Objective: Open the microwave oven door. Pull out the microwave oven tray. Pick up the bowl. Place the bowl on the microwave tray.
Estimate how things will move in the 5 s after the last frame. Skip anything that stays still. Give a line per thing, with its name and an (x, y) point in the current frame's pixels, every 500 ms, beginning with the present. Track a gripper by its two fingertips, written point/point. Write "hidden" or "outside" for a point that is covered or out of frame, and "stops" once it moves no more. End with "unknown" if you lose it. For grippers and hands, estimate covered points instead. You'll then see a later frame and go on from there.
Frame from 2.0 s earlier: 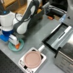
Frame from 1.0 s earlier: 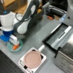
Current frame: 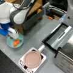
teal bowl: (15, 40) (17, 38) (24, 37) (33, 34) (40, 33) (46, 32) (49, 32) (54, 34) (56, 35) (60, 35) (63, 35)
orange toy carrot: (17, 43) (20, 41) (25, 40) (34, 37) (41, 35) (46, 35) (50, 35) (54, 37) (57, 38) (61, 38) (64, 38)
gripper: (11, 38)/(11, 38) (13, 35)/(13, 35) (19, 36)/(19, 36) (28, 32)/(28, 32) (36, 30)/(36, 30) (42, 29)/(42, 29) (44, 29)/(44, 29) (49, 30)/(49, 30) (51, 31)/(51, 31) (55, 31)/(55, 31) (58, 32)/(58, 32)

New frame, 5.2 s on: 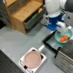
teal bowl: (64, 36) (64, 37) (65, 38) (66, 39) stops
orange toy carrot: (64, 39) (65, 39) (65, 40) (66, 41) stops
gripper: (58, 33)/(59, 33) (61, 34)/(61, 34) (61, 36)/(62, 36) (59, 34)/(65, 37) (58, 27)/(65, 30) (52, 25)/(59, 28) (44, 30)/(51, 33) (43, 34)/(49, 37) (43, 38)/(49, 40) (42, 39)/(49, 41) (42, 41)/(49, 43)

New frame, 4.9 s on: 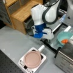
teal bowl: (66, 39) (66, 39) (66, 39) (66, 39) (66, 39) (66, 39) (67, 39) (70, 40) hidden hidden hidden
black-framed glass oven door: (59, 37) (59, 37) (59, 37) (59, 37) (59, 36) (60, 35) (61, 35) (62, 34) (65, 36) (69, 40) (69, 40)
silver oven tray: (65, 40) (65, 40) (65, 40) (65, 40) (65, 40) (66, 40) (67, 41) (69, 42) hidden hidden hidden
gripper: (42, 41)/(49, 42) (43, 41)/(50, 43) (44, 42)/(50, 43) (45, 42)/(51, 42) (46, 41)/(52, 41) (47, 42)/(52, 42) (48, 42)/(53, 42) (50, 40)/(55, 40) (56, 40)/(61, 40) (66, 41)/(71, 42) (64, 36)/(69, 37)

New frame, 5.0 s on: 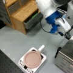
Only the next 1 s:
gripper: (64, 36)/(69, 37) (58, 28)/(65, 30) (53, 25)/(61, 28)

